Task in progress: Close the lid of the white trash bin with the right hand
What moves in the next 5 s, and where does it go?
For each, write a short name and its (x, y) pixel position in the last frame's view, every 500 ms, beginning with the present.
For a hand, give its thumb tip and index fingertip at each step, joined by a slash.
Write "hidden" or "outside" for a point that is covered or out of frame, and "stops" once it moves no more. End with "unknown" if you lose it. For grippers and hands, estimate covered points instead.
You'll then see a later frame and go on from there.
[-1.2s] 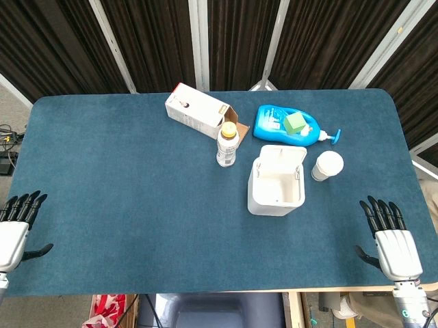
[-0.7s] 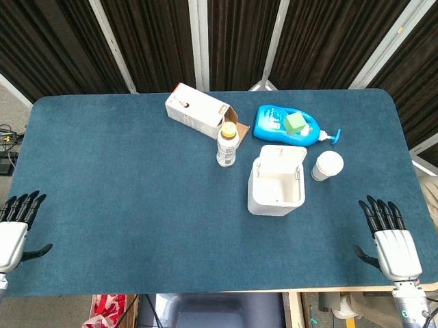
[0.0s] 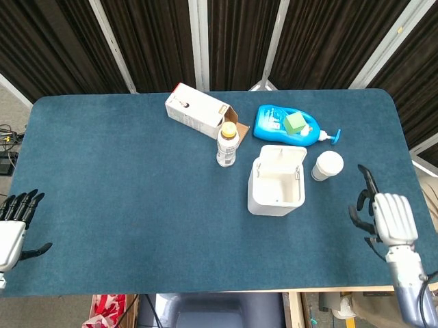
white trash bin lid: (281, 159) (281, 159) (281, 159) (281, 162) (281, 170) (279, 178) (279, 181) stops
right robot hand: (350, 206)/(359, 165) (333, 175)/(334, 124) (305, 168)/(303, 126) (296, 178)/(294, 149) (293, 191)/(282, 169) (287, 208)/(275, 189) (286, 213)/(274, 195) (286, 214)/(275, 195) (291, 210)/(281, 186) (305, 196)/(297, 158) (357, 234)/(363, 188)

